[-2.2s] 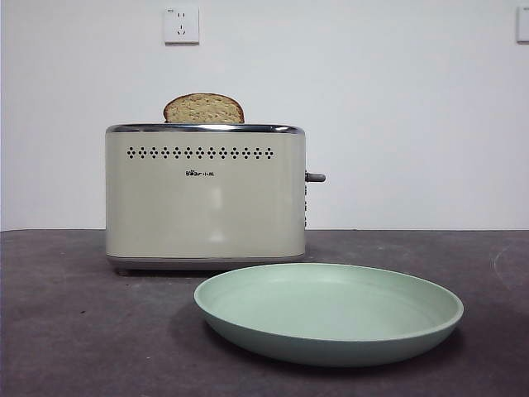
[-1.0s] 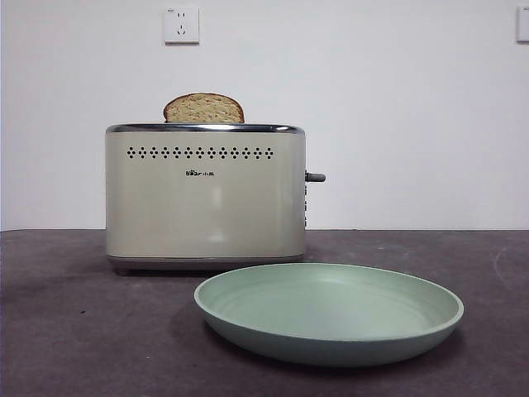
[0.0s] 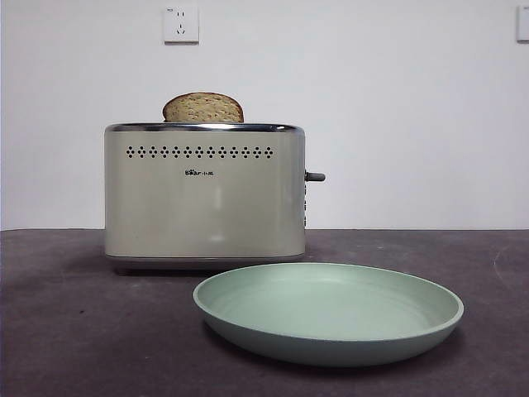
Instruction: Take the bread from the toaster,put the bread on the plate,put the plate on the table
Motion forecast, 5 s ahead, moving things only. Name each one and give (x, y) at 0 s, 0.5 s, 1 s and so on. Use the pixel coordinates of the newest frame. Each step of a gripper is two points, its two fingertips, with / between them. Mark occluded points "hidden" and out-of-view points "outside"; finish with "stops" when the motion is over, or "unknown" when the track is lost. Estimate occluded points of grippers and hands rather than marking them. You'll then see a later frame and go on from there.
slice of bread: (203, 141) (203, 141) (203, 141) (203, 141) (203, 130) (204, 67) (206, 0) hidden (127, 0) (78, 0) (60, 0)
left gripper: outside (197, 26)/(170, 41) (209, 72)/(185, 82) (210, 105)/(188, 110) (204, 107)/(195, 105) (201, 80)/(193, 78) outside outside outside outside outside
right gripper: outside outside outside outside outside outside (435, 45)/(466, 70) (428, 136)/(462, 155) (436, 221)/(473, 237) (428, 282)/(469, 294) (414, 290)/(436, 296)

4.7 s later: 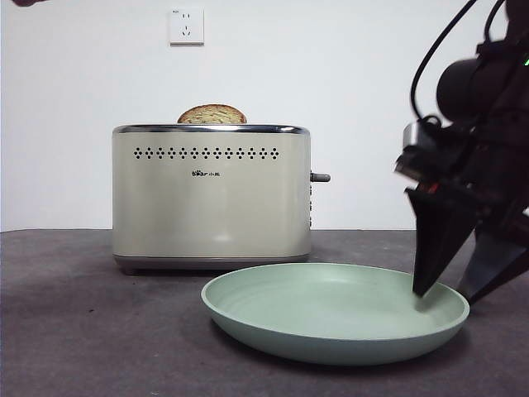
slice of bread: (62, 0) (62, 0) (183, 23) (288, 58) (288, 113) (289, 110) (359, 166) (393, 237) (370, 294) (364, 309) (364, 309)
pale green plate: (329, 313) (324, 304) (304, 217) (286, 138) (278, 134) (294, 142) (359, 173) (394, 241) (371, 300) (365, 315) (365, 315)
left gripper: outside outside outside (248, 10)/(235, 31) (252, 93)/(230, 108) (217, 0)/(225, 55) outside outside outside outside outside
right gripper: (418, 294)/(461, 304) (411, 285)/(421, 290) (394, 206)/(403, 212) (380, 132)/(388, 139) (375, 125)/(383, 134) (383, 134)/(391, 142) (438, 157)/(446, 164) (470, 222)/(478, 228) (443, 281)/(481, 288) (409, 101)/(471, 132) outside

